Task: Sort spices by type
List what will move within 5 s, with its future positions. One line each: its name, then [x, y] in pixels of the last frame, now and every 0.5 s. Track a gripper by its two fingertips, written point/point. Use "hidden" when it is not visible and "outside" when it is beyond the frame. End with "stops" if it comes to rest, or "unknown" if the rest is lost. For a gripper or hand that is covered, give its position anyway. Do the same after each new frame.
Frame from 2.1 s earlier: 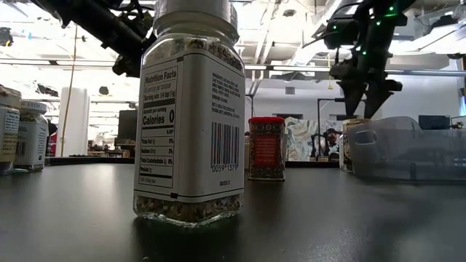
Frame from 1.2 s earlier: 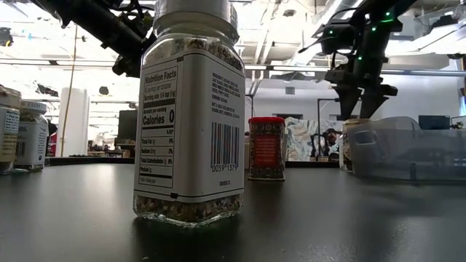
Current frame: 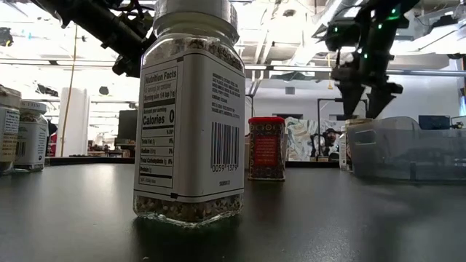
spice jar with tan lid and dark label: [360, 146] [363, 146] [367, 135] [387, 94] [437, 96] [444, 108] [441, 124] [437, 139] stops
robot's right gripper: [348, 123]/[371, 127] [349, 131]/[370, 133] [350, 120]/[368, 123] [383, 66]/[398, 75] [429, 81]/[438, 89] [428, 102]/[433, 108] [426, 108]/[430, 111] [438, 117]/[430, 119] [436, 122]/[430, 123] stops

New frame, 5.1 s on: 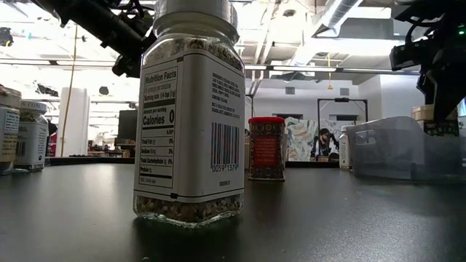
robot's left gripper: [165, 78]/[183, 69] [165, 78]/[183, 69] [165, 79]/[184, 69] [152, 65]/[169, 54] [100, 64]/[122, 49] [80, 58]/[100, 39] [76, 56]/[99, 38] [87, 58]/[111, 37] [115, 56]/[147, 26] [133, 19]/outside outside
robot's right gripper: [438, 121]/[430, 124] [432, 106]/[424, 112] [418, 58]/[414, 77] [395, 59]/[410, 76] [374, 48]/[396, 71] [362, 40]/[385, 65] [361, 45]/[384, 69] [362, 48]/[382, 69] stops

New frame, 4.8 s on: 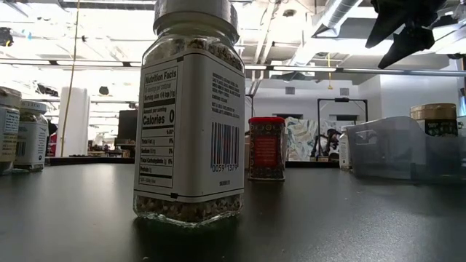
robot's left gripper: outside outside outside outside outside outside outside outside [116, 57]/[119, 47] [212, 78]/[216, 75] [227, 98]/[226, 96]

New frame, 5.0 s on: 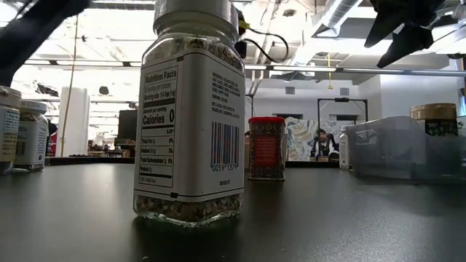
robot's left gripper: [227, 98]/[226, 96] [227, 130]/[225, 129] [225, 138]/[224, 138] [227, 138]/[226, 138] [235, 136]/[235, 137] [233, 136]/[232, 138] [226, 117]/[228, 118] [214, 62]/[224, 54] [229, 25]/[241, 10] [227, 39]/[233, 12] [192, 43]/[192, 15]
robot's right gripper: [364, 48]/[378, 67] [362, 50]/[378, 68] [359, 54]/[377, 71] [359, 54]/[377, 71] [359, 54]/[377, 71] [359, 54]/[377, 71] [359, 55]/[377, 71] [354, 63]/[372, 72] [333, 57]/[339, 63] [348, 97]/[339, 97] [352, 119]/[345, 121]

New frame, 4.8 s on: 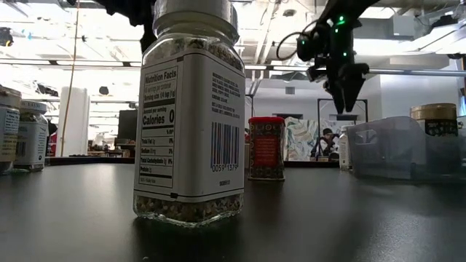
glass spice jar with white lid and label: [347, 148] [347, 148] [347, 148] [347, 148] [346, 153] [345, 159] [344, 161] [344, 161] [346, 159] [350, 123] [344, 57]
robot's left gripper: [198, 44]/[200, 15] [189, 48]/[188, 23] [187, 51]/[187, 27] [187, 51]/[187, 27] [187, 51]/[187, 27] [187, 52]/[188, 29] [187, 52]/[189, 29] [188, 52]/[189, 29] [187, 53]/[190, 29] [189, 52]/[195, 31] [233, 7]/outside
robot's right gripper: [351, 112]/[342, 114] [352, 122]/[344, 124] [349, 123]/[342, 123] [351, 124]/[345, 124] [353, 125]/[345, 126] [361, 132]/[348, 133] [347, 131]/[353, 129] [333, 145]/[356, 145] [340, 167]/[360, 165] [350, 132]/[362, 132] [335, 53]/[345, 63]

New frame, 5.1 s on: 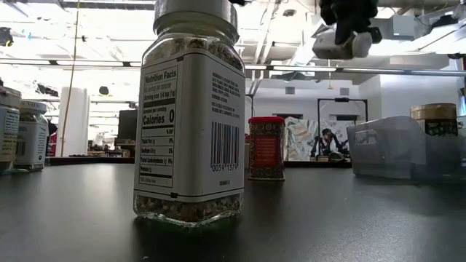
glass spice jar with white lid and label: [341, 45] [337, 20] [329, 12] [322, 12] [317, 12] [316, 12] [317, 10] [318, 6] [319, 1] stops
robot's left gripper: [246, 2]/outside [295, 2]/[290, 16] outside/[302, 12] [308, 6]/[299, 25] [306, 12]/[299, 24] [305, 12]/[299, 24] [305, 12]/[301, 23] [301, 17]/[303, 22] [312, 13]/[322, 3] [315, 11]/outside [317, 8]/outside
robot's right gripper: [336, 45]/[345, 58] [333, 14]/[337, 34] [323, 3]/[327, 26] [312, 1]/[315, 26] [311, 2]/[314, 28] [310, 4]/[314, 31] [312, 1]/[314, 36] outside/[344, 25] outside/[374, 17] outside outside/[328, 13]

